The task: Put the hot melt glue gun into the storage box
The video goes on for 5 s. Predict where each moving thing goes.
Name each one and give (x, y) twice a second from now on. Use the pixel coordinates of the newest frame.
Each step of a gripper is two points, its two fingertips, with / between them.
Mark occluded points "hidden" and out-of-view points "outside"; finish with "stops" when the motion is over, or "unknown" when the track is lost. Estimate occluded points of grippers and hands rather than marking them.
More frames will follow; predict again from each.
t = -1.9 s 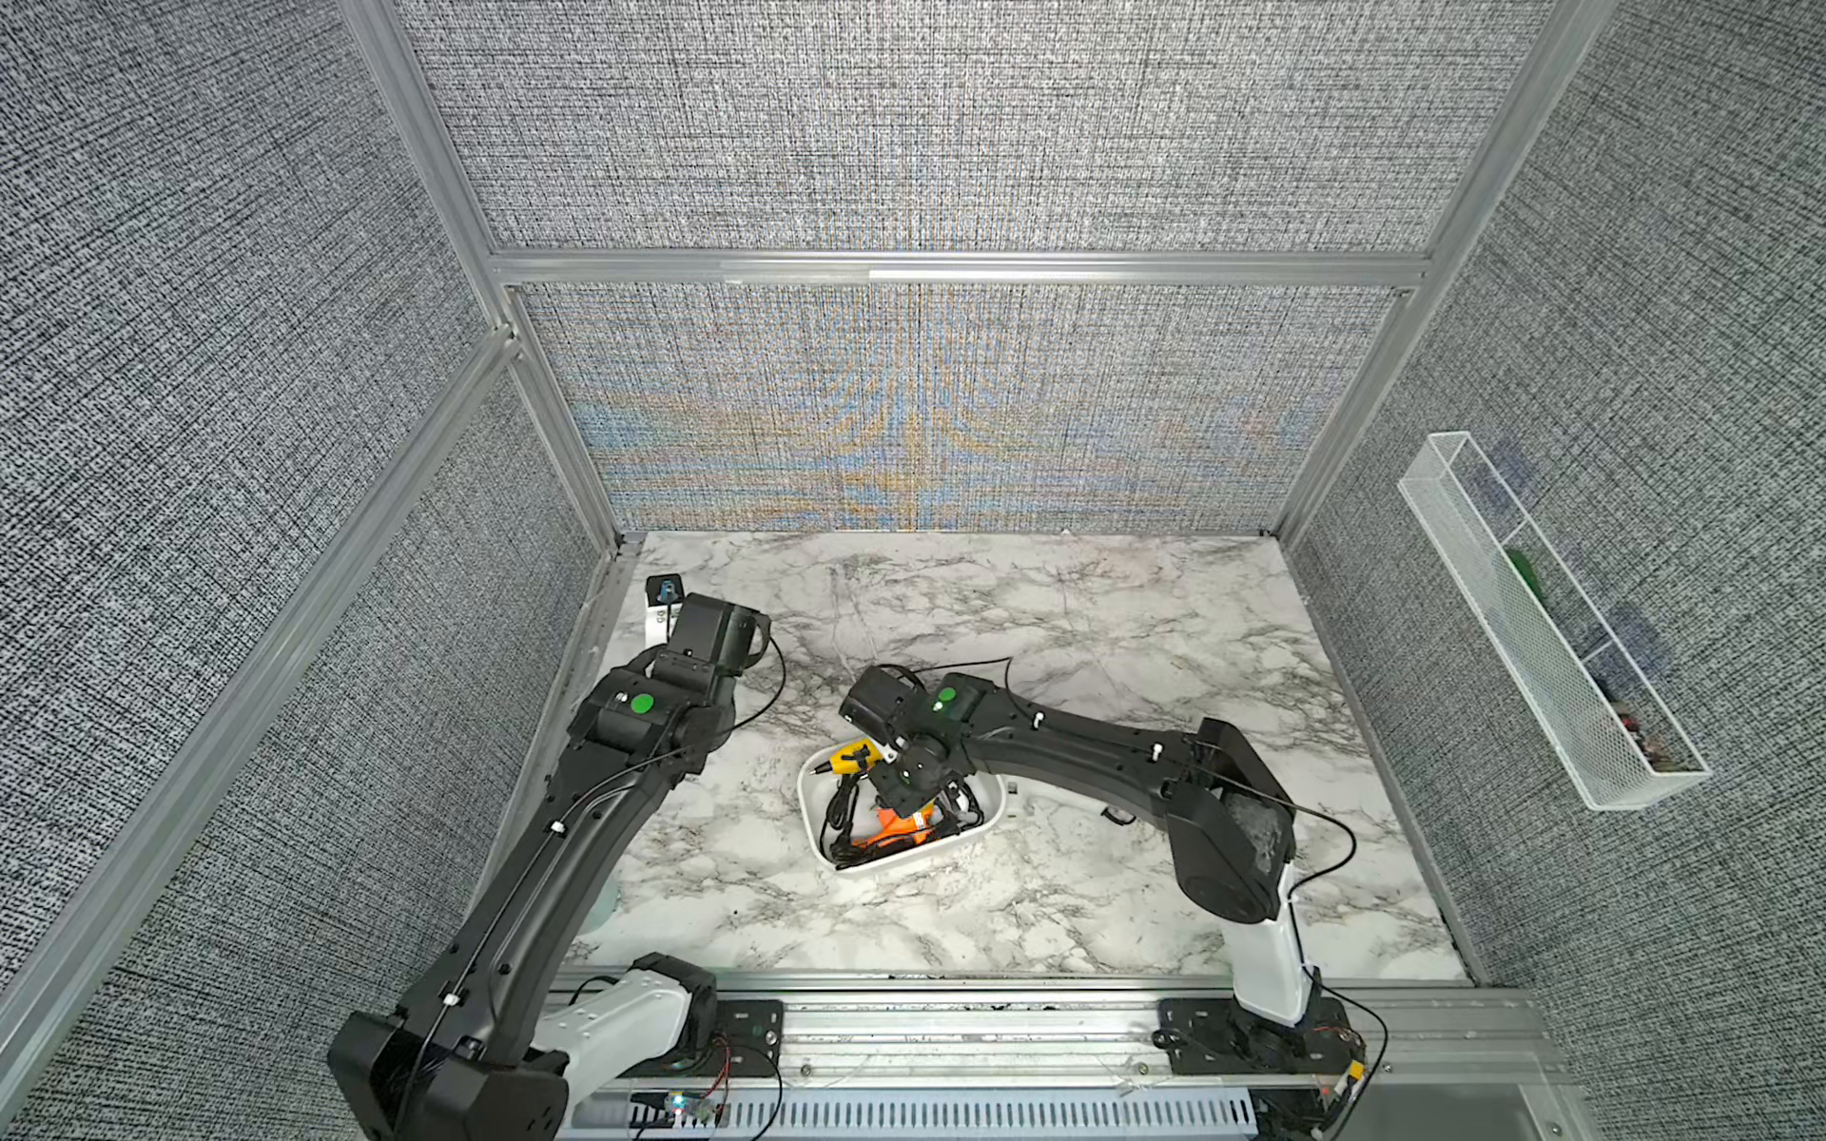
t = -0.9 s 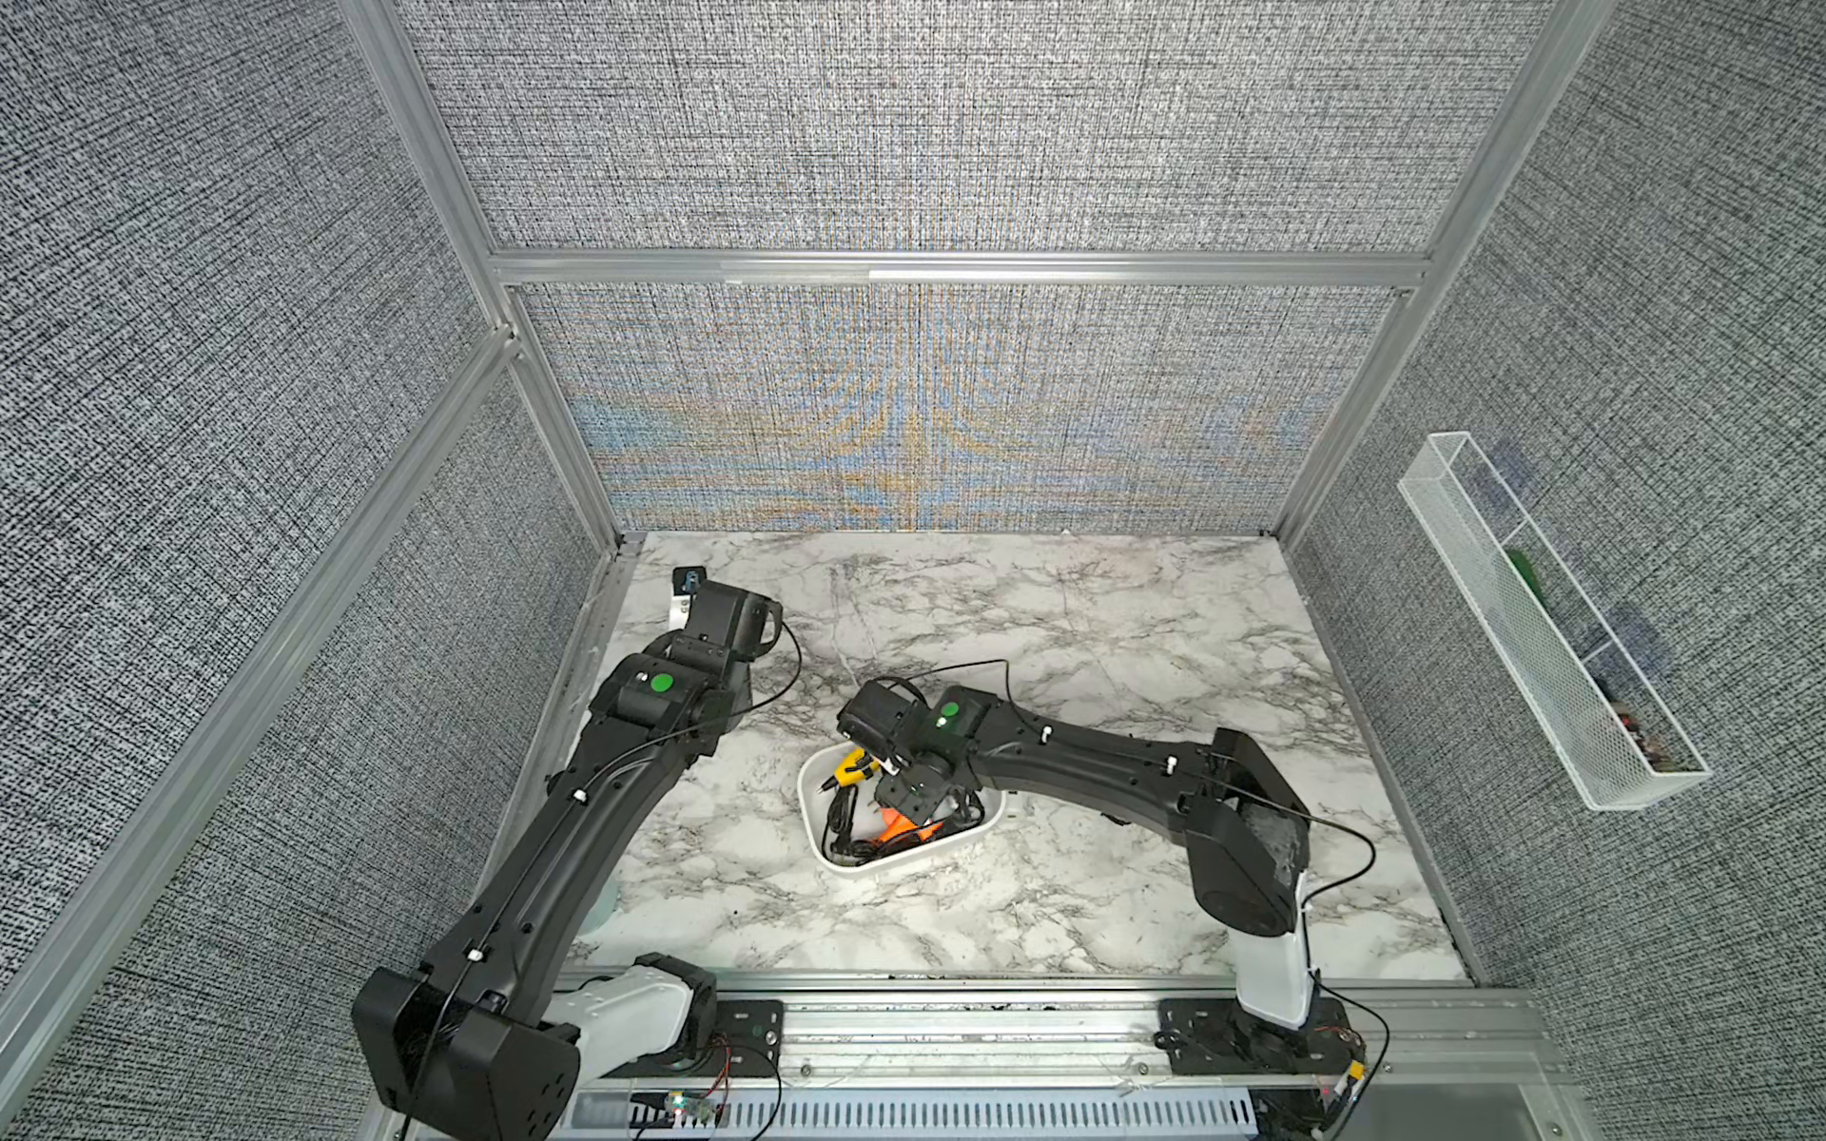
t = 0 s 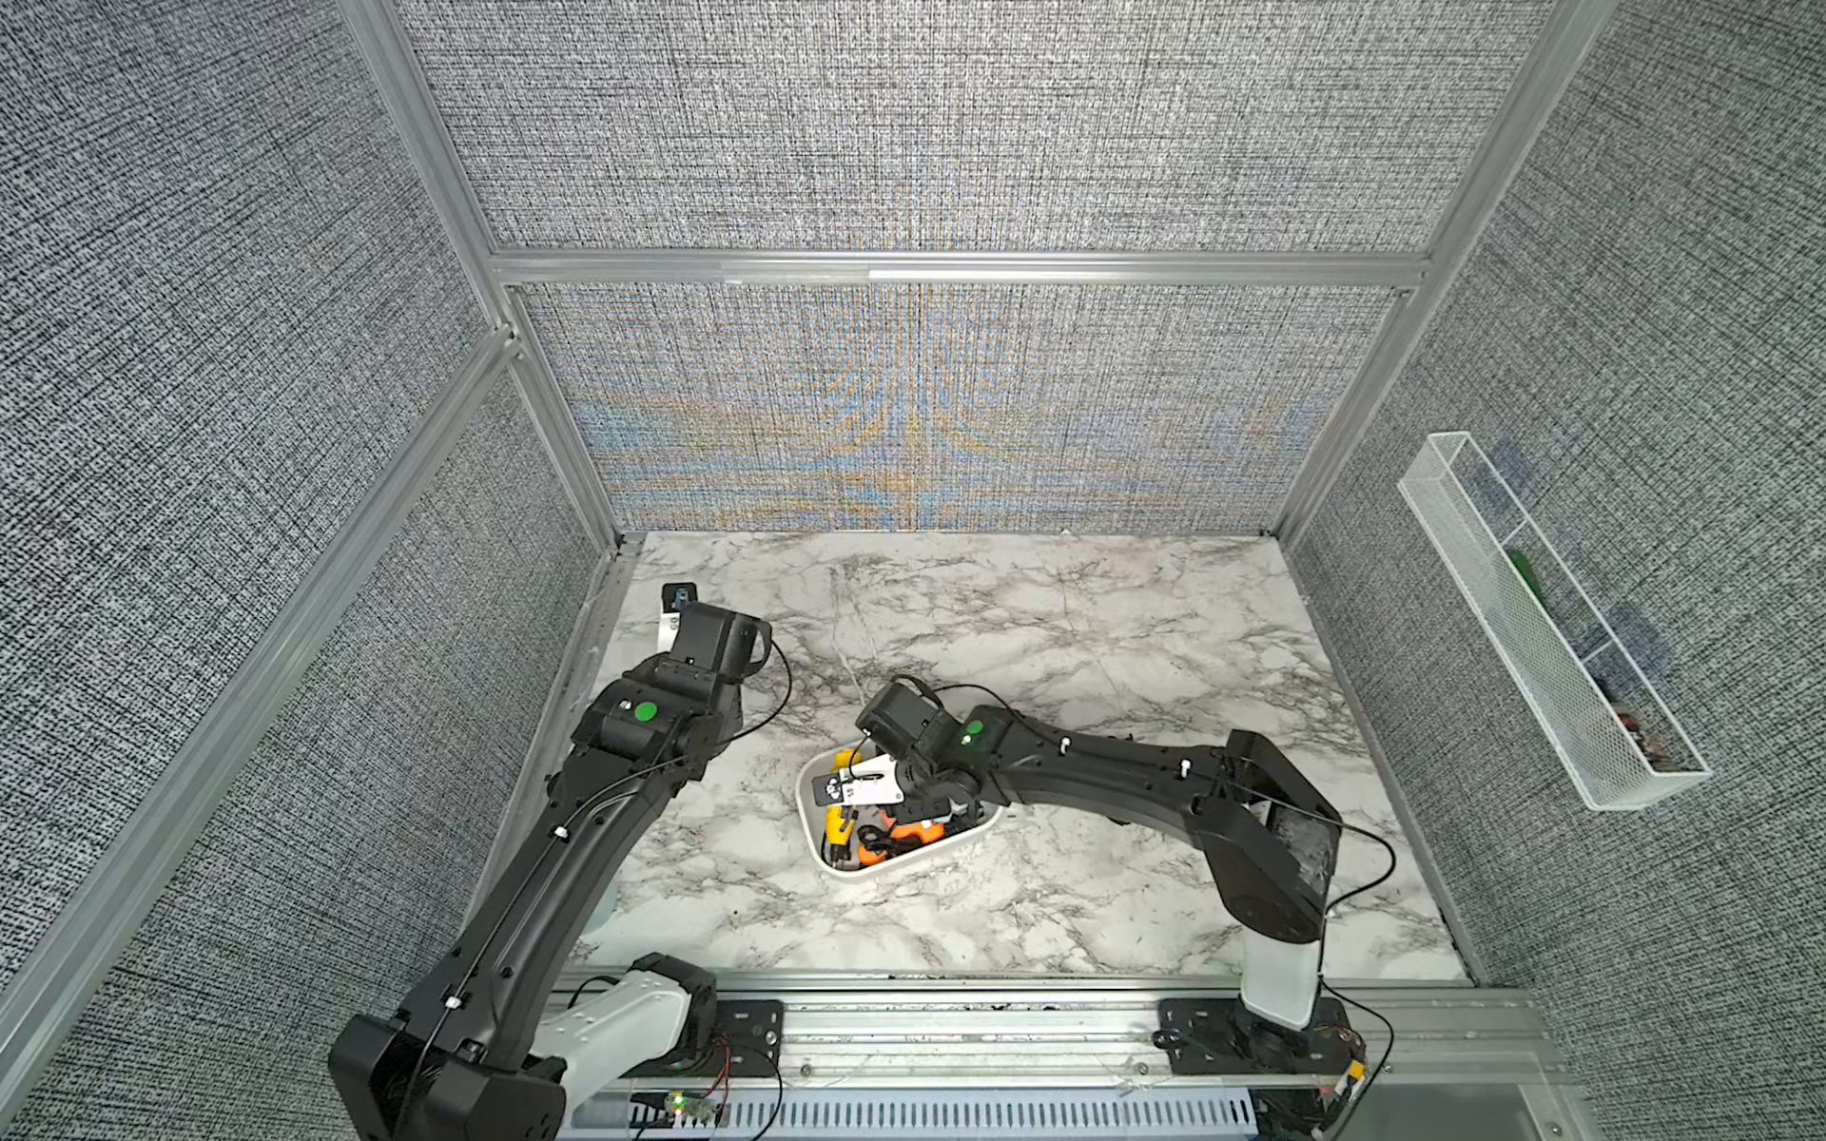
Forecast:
yellow glue gun: (847, 796) (847, 799) (839, 772) (848, 757) (853, 756) (850, 772) (845, 796) stops
robot's left gripper: (646, 692)/(706, 686) (649, 698)/(708, 693) (649, 701)/(708, 697) (736, 696)/(787, 700) (827, 725)/(866, 713) (821, 738)/(848, 732) (837, 771)/(843, 770) (850, 788)/(860, 787) (819, 727)/(854, 730) (785, 695)/(832, 698) (761, 699)/(810, 699)
robot's right gripper: (888, 799)/(883, 768) (878, 817)/(863, 754) (836, 786)/(836, 704) (894, 732)/(932, 667) (917, 719)/(966, 670) (931, 720)/(980, 673) (928, 721)/(975, 675) (927, 720)/(974, 677) (963, 667)/(1018, 647) (1006, 748)/(1064, 752) (984, 745)/(1043, 747)

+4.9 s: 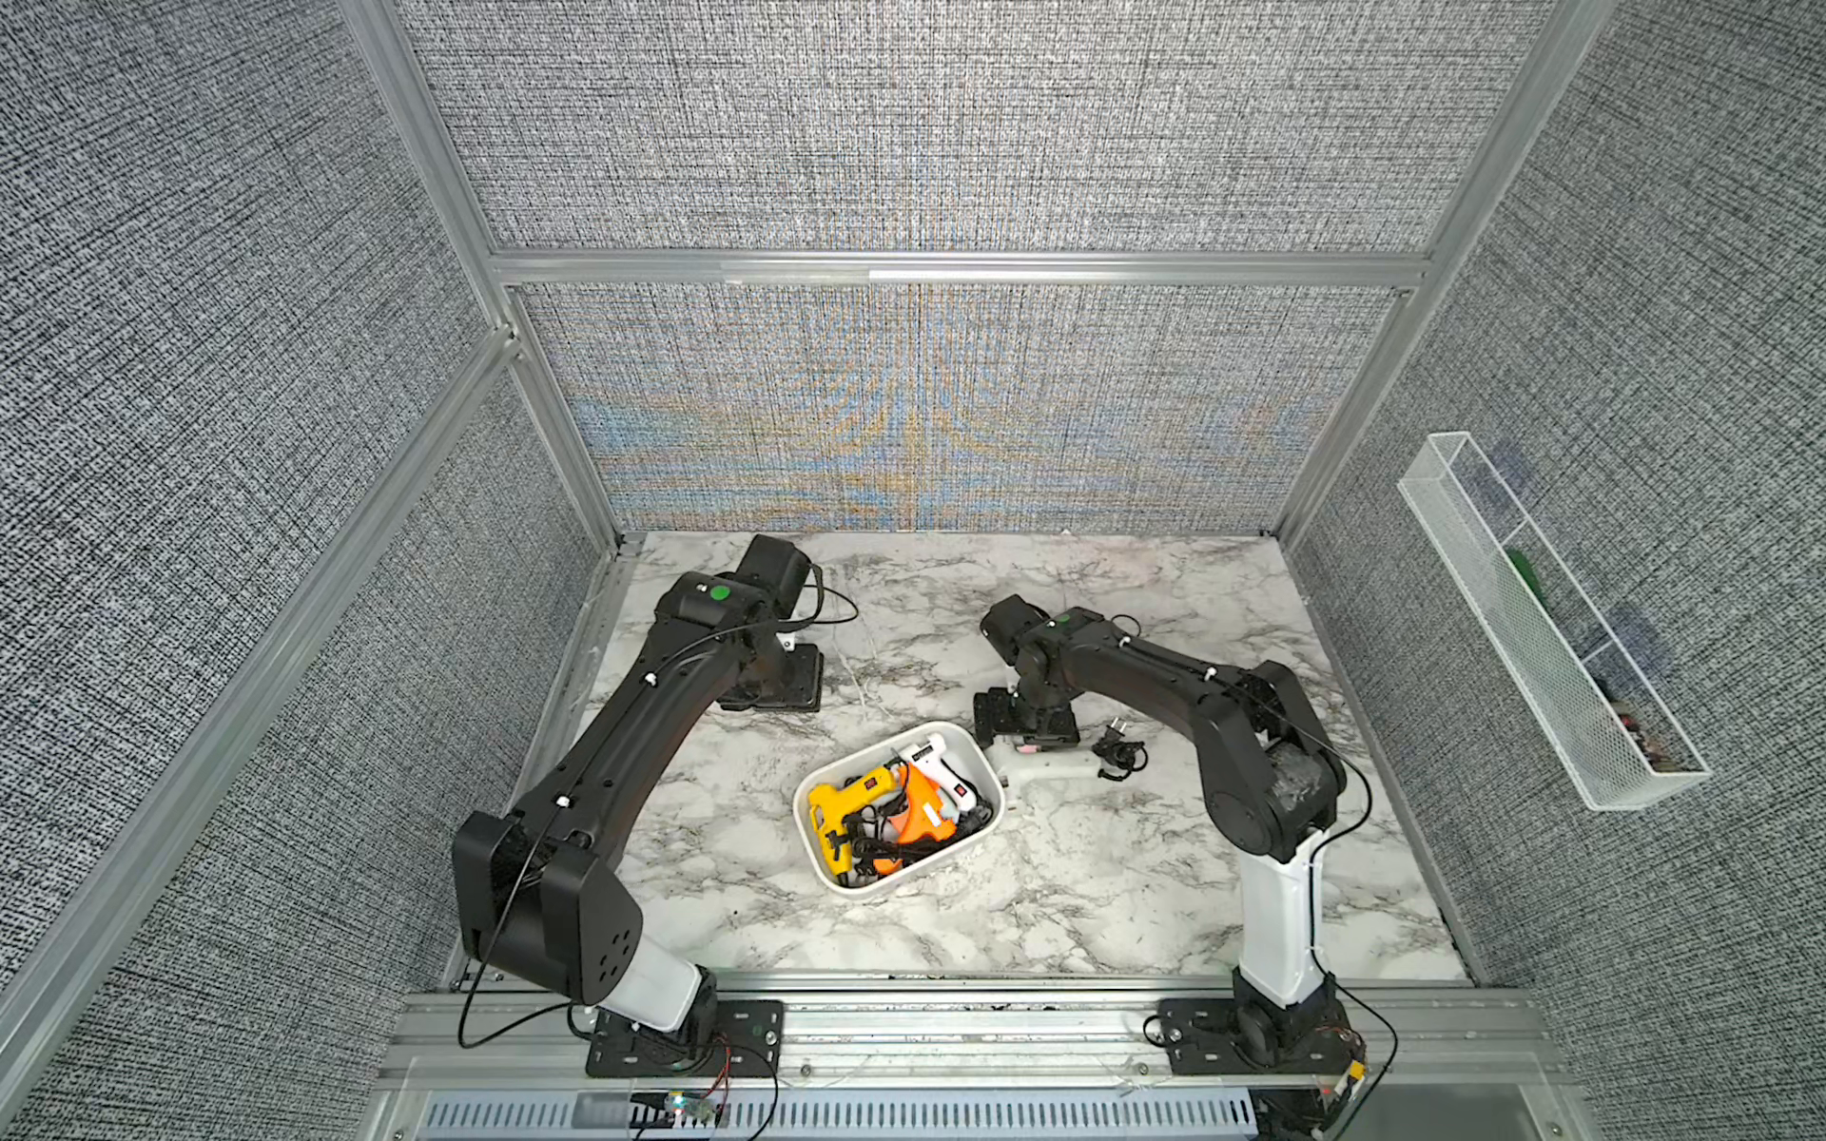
large white glue gun: (1047, 762) (1061, 776) (1061, 779) (1061, 763) (971, 722) (892, 765) (865, 797) (871, 828) (884, 833) (881, 835) (867, 827)
robot's left gripper: (763, 698)/(812, 699) (753, 700)/(802, 700) (751, 703)/(800, 703) (748, 704)/(796, 705) (712, 719)/(761, 713) (697, 735)/(746, 728) (672, 764)/(722, 753) (674, 770)/(725, 758) (672, 771)/(724, 759) (670, 770)/(724, 758) (618, 737)/(697, 716)
robot's right gripper: (984, 745)/(1043, 747) (1011, 726)/(1081, 725) (994, 760)/(1054, 755) (1015, 745)/(1045, 741) (899, 687)/(932, 675) (820, 737)/(850, 713) (788, 781)/(819, 754) (806, 805)/(837, 785) (823, 819)/(854, 801) (799, 823)/(852, 790) (914, 672)/(982, 655)

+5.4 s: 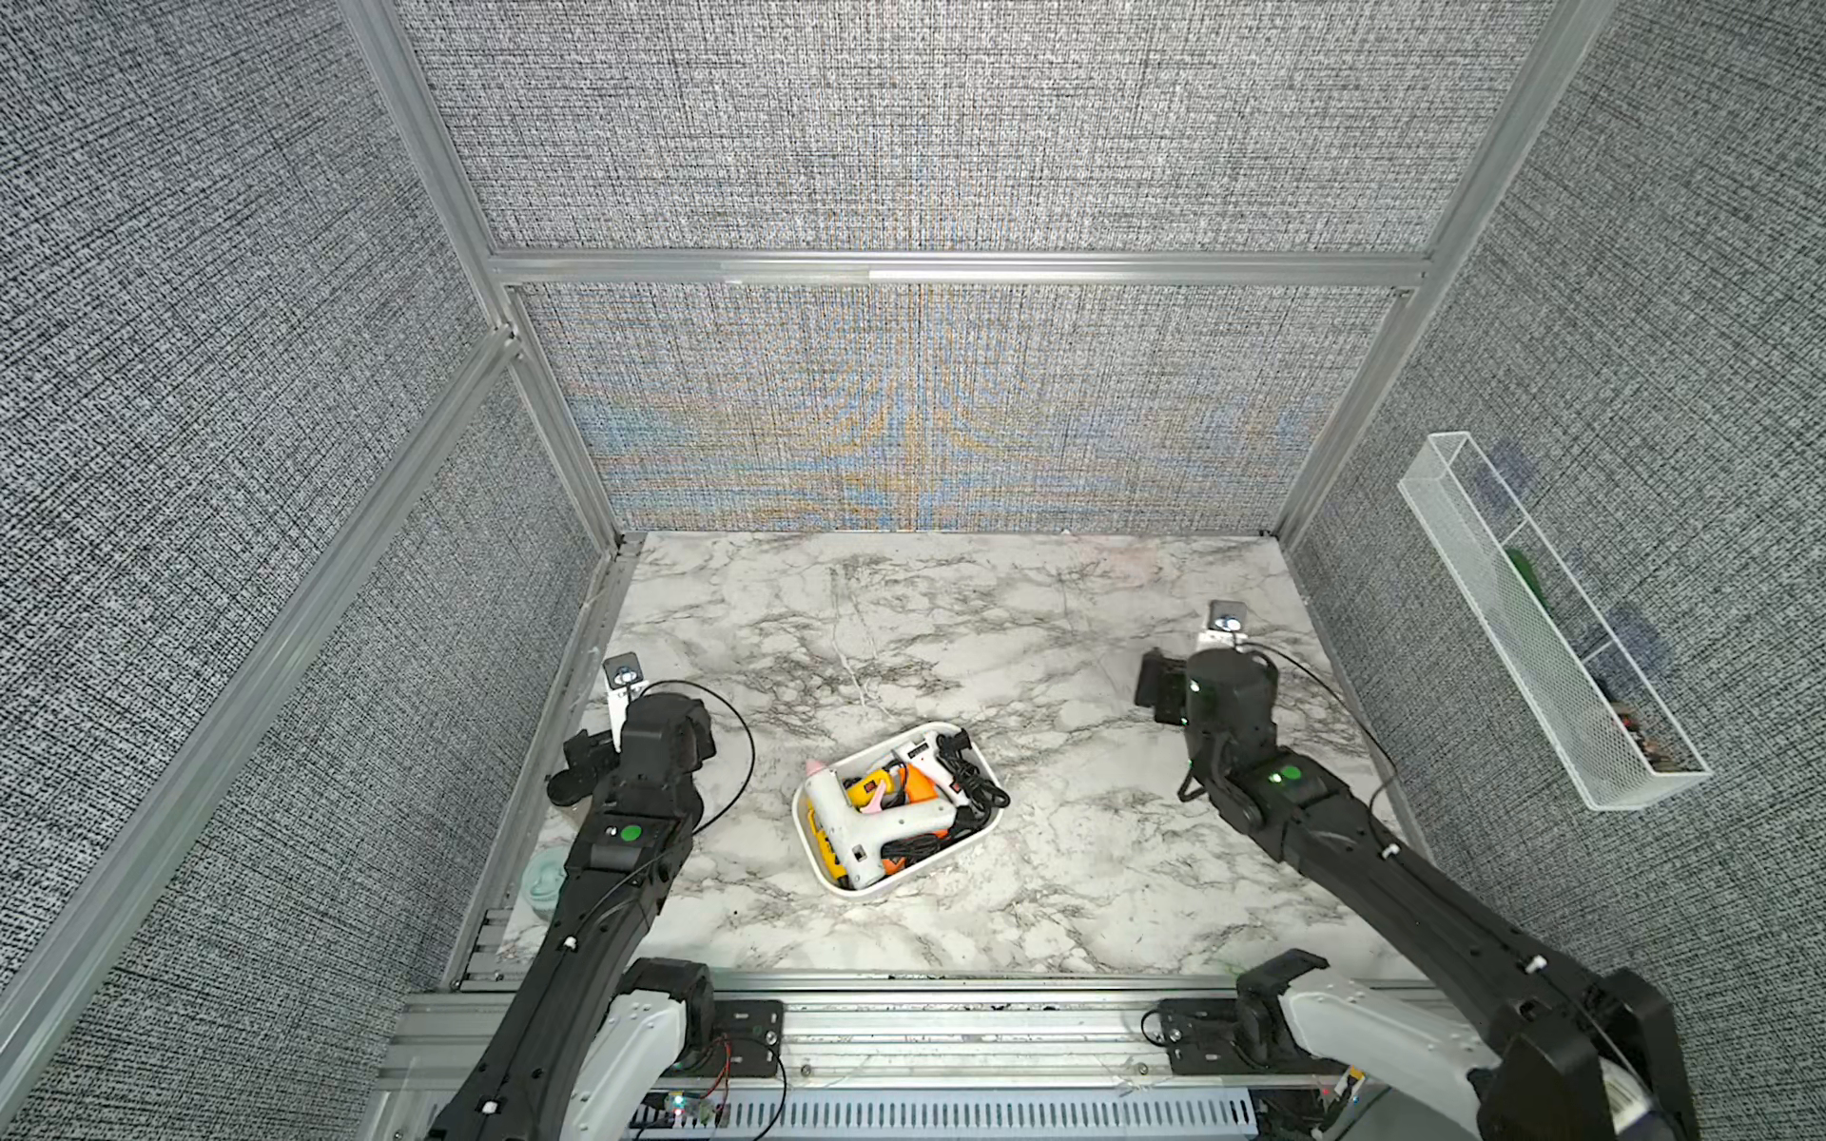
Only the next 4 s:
robot's left gripper: (587, 734)/(670, 706) (581, 757)/(653, 722) (609, 714)/(678, 687) (633, 699)/(703, 681) (648, 690)/(718, 678) stops
robot's right gripper: (1149, 652)/(1230, 661) (1188, 683)/(1265, 696) (1176, 677)/(1248, 685) (1164, 686)/(1235, 689) stops

